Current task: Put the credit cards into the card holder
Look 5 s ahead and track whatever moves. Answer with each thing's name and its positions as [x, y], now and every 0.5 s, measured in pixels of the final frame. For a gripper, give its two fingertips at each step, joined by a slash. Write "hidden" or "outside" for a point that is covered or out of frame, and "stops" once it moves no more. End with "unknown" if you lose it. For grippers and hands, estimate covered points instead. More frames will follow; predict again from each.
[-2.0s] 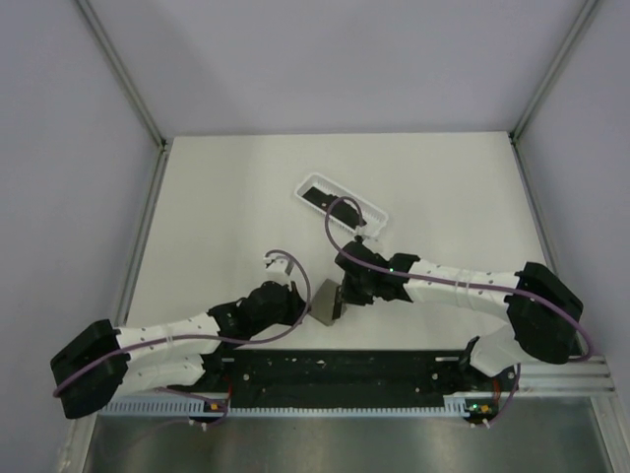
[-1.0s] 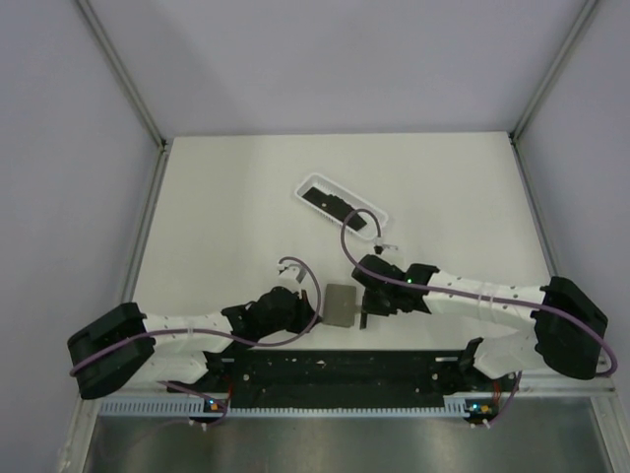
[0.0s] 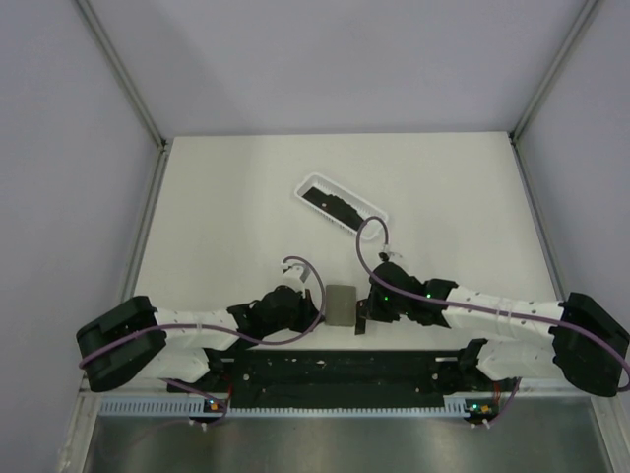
black credit card: [361, 318] [358, 318] [358, 317] [358, 316] [359, 315] [359, 313] [360, 311] [357, 310] [349, 311] [340, 312] [331, 312]
robot's right gripper: [362, 313]/[362, 313] [360, 314]/[360, 314] [359, 312]/[359, 312] [357, 311]/[357, 311] [358, 309]/[358, 309] [358, 305]/[358, 305] [360, 305]/[360, 305] [359, 305]/[359, 305] [336, 304]/[336, 304] [338, 308]/[338, 308] [328, 306]/[328, 306]

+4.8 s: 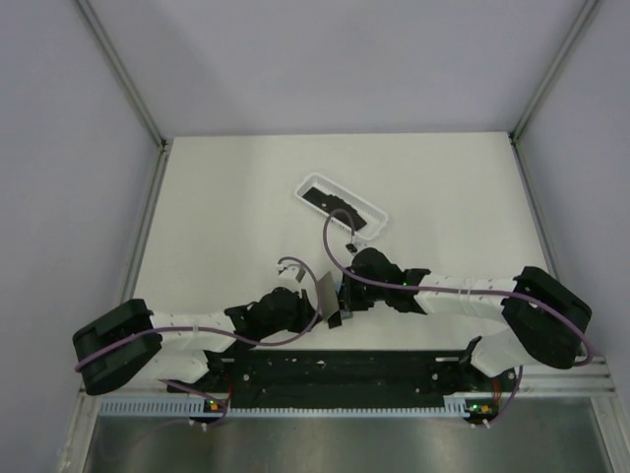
grey card holder with blue lining: [334, 298] [328, 298] [323, 300] [318, 304] [318, 304] [318, 304] [317, 305] [315, 307] [313, 308] stops
black credit card: [333, 312] [327, 311] [323, 313] [319, 316] stops
robot's left gripper: [320, 317]/[320, 317] [321, 316]/[321, 316] [318, 316]/[318, 316] [306, 318]/[306, 318] [302, 304]/[302, 304] [306, 290]/[306, 290] [312, 287]/[312, 287] [315, 288]/[315, 288] [303, 306]/[303, 306] [292, 317]/[292, 317] [288, 318]/[288, 318]
robot's right gripper: [333, 307]/[333, 307] [325, 307]/[325, 307] [319, 305]/[319, 305] [318, 310]/[318, 310] stops

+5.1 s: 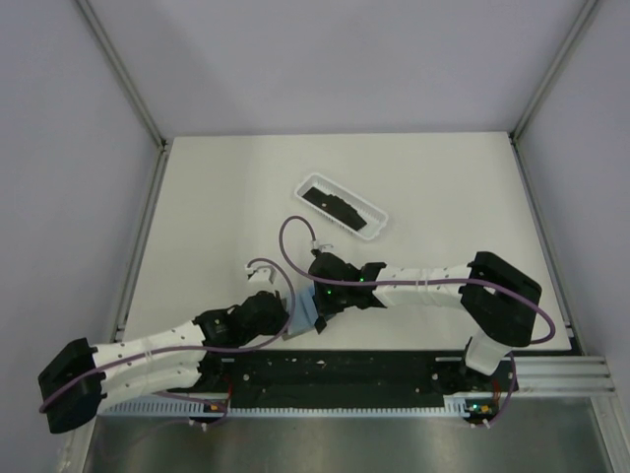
grey card holder with blue lining: [309, 310] [309, 310] [311, 308] [312, 308] [315, 306] [318, 305] [322, 304] [326, 305] [330, 305] stops
black credit card: [319, 316] [319, 316] [319, 316] [320, 316] [326, 308] [334, 303] [340, 310] [343, 316] [347, 321] [348, 311] [347, 299]
robot's left gripper: [289, 317]/[289, 317] [281, 311]/[281, 311] [287, 298]/[287, 298] [303, 302]/[303, 302] [307, 311]/[307, 311] [313, 308]/[313, 308] [327, 302]/[327, 302] [336, 302]/[336, 302] [336, 302]/[336, 302] [335, 303]/[335, 303] [331, 306]/[331, 306]
robot's right gripper: [316, 311]/[316, 311] [316, 311]/[316, 311] [316, 311]/[316, 311] [316, 311]/[316, 311] [329, 300]/[329, 300] [331, 296]/[331, 296] [342, 304]/[342, 304] [350, 304]/[350, 304] [344, 313]/[344, 313] [347, 303]/[347, 303] [345, 294]/[345, 294]

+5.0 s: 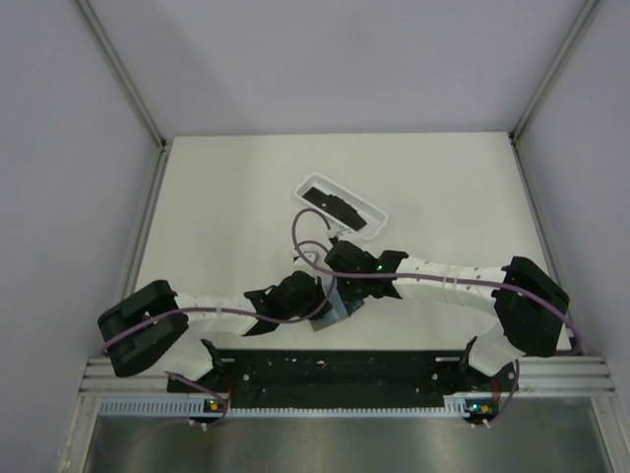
black credit card: [346, 299] [348, 299] [342, 301] [330, 302] [333, 303] [332, 304] [331, 304] [330, 304] [326, 304] [323, 304] [320, 304]
robot's left gripper: [330, 306]/[330, 306] [318, 311]/[318, 311] [313, 314]/[313, 314] [313, 314]/[313, 314] [312, 314]/[312, 314] [312, 314]/[312, 314] [312, 314]/[312, 314] [312, 314]/[312, 314] [312, 314]/[312, 314] [312, 313]/[312, 313] [302, 316]/[302, 316]
robot's right gripper: [344, 293]/[344, 293] [345, 292]/[345, 292] [340, 294]/[340, 294] [327, 296]/[327, 296] [332, 298]/[332, 298] [332, 296]/[332, 296] [329, 296]/[329, 296] [328, 299]/[328, 299] [325, 298]/[325, 298] [320, 298]/[320, 298] [319, 299]/[319, 299]

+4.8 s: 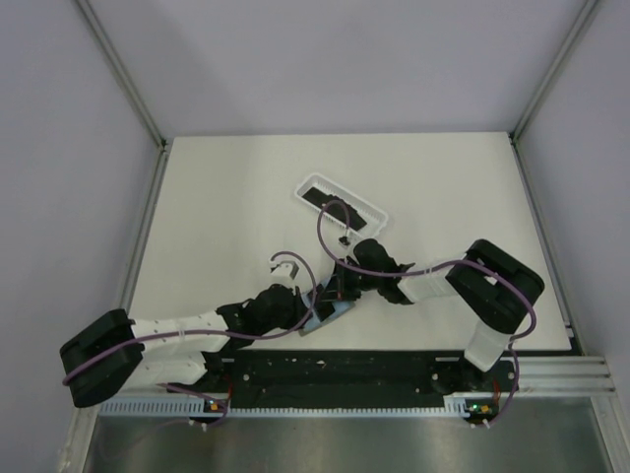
black credit card: [321, 304] [320, 304] [318, 304] [317, 305] [315, 306] [319, 307] [319, 307] [314, 310] stops
robot's left gripper: [310, 314]/[310, 314] [295, 320]/[295, 320] [297, 319]/[297, 319] [297, 319]/[297, 319] [297, 320]/[297, 320] [297, 319]/[297, 319] [297, 319]/[297, 319] [297, 319]/[297, 319] [297, 319]/[297, 319] [296, 320]/[296, 320] [292, 308]/[297, 308]
robot's right gripper: [319, 298]/[319, 298] [318, 299]/[318, 299] [318, 299]/[318, 299] [317, 302]/[317, 302] [314, 304]/[314, 304] [318, 299]/[327, 298] [333, 295]/[333, 295] [328, 298]/[328, 298] [318, 306]/[318, 306] [323, 293]/[331, 290] [373, 226]/[388, 228]

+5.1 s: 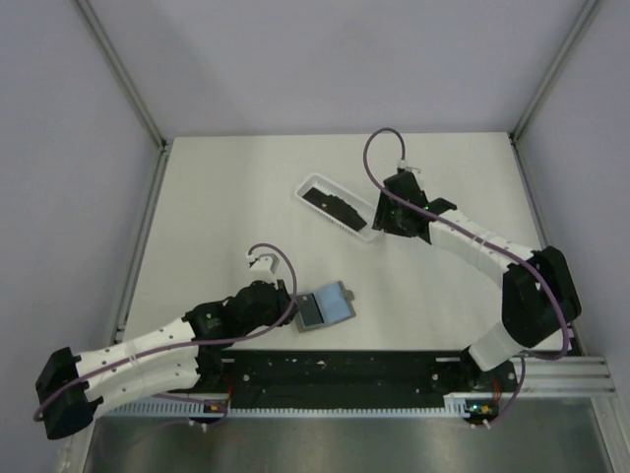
white plastic tray: [342, 208] [338, 207] [340, 214] [352, 234] [363, 251] stops
pile of black credit cards: [335, 209] [332, 208] [335, 216] [347, 235] [357, 253] stops
robot's left gripper: [293, 306]/[298, 306] [288, 306]/[295, 306] [285, 299]/[292, 299] [286, 284]/[294, 284] [289, 254]/[297, 254] [292, 230]/[296, 229] [306, 226]/[306, 226] [310, 230]/[310, 230] [313, 232]/[313, 232] [314, 233]/[314, 233] [317, 235]/[317, 235]
robot's right gripper: [376, 224]/[392, 228] [371, 225]/[383, 231] [376, 228]/[378, 229] [398, 255]/[400, 255] [409, 264]/[419, 267] [385, 245]/[394, 247] [367, 241]/[375, 242] [366, 246]/[374, 248] [362, 245]/[371, 247] [361, 244]/[368, 246] [353, 243]/[360, 245]

